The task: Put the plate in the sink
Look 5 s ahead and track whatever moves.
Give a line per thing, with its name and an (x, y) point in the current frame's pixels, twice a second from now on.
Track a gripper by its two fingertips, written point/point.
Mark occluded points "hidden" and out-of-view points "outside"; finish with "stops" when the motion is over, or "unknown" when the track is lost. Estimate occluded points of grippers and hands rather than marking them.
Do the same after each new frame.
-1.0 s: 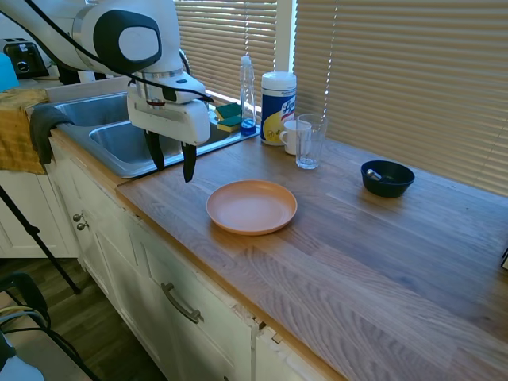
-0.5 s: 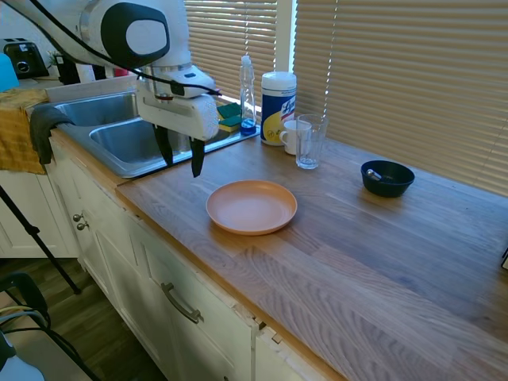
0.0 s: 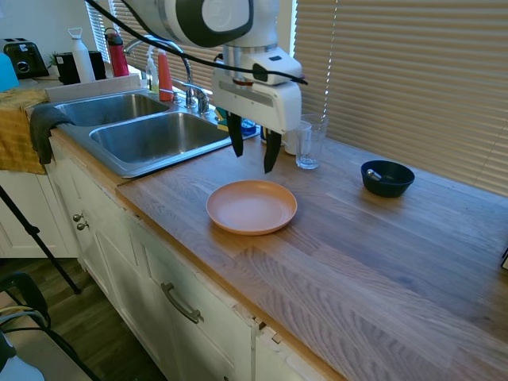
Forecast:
orange plate: (252, 207) (252, 207) (252, 207) (252, 207) (252, 207) (248, 200) (244, 192) (239, 183) (209, 143) (172, 124) (154, 122)
gripper: (270, 169)/(244, 154) (291, 207)/(264, 187) (293, 230)/(267, 206) (289, 230)/(264, 205) (289, 227)/(272, 209) (290, 224)/(279, 212) (282, 215)/(281, 215) (270, 189)/(270, 189) (239, 144)/(239, 144) (200, 119)/(200, 119) (182, 114)/(182, 114)

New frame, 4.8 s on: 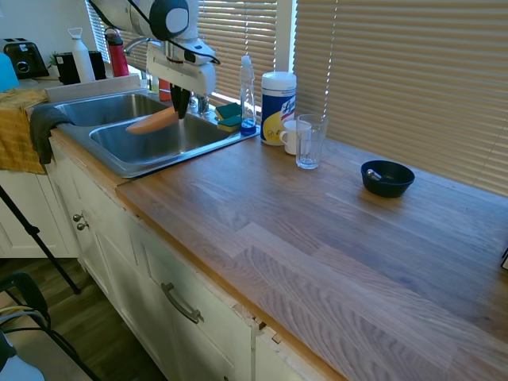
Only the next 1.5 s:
orange plate: (154, 121) (154, 125) (148, 134) (152, 152)
gripper: (181, 116)/(181, 116) (180, 122)/(180, 122) (171, 131)/(171, 131) (175, 151)/(175, 151)

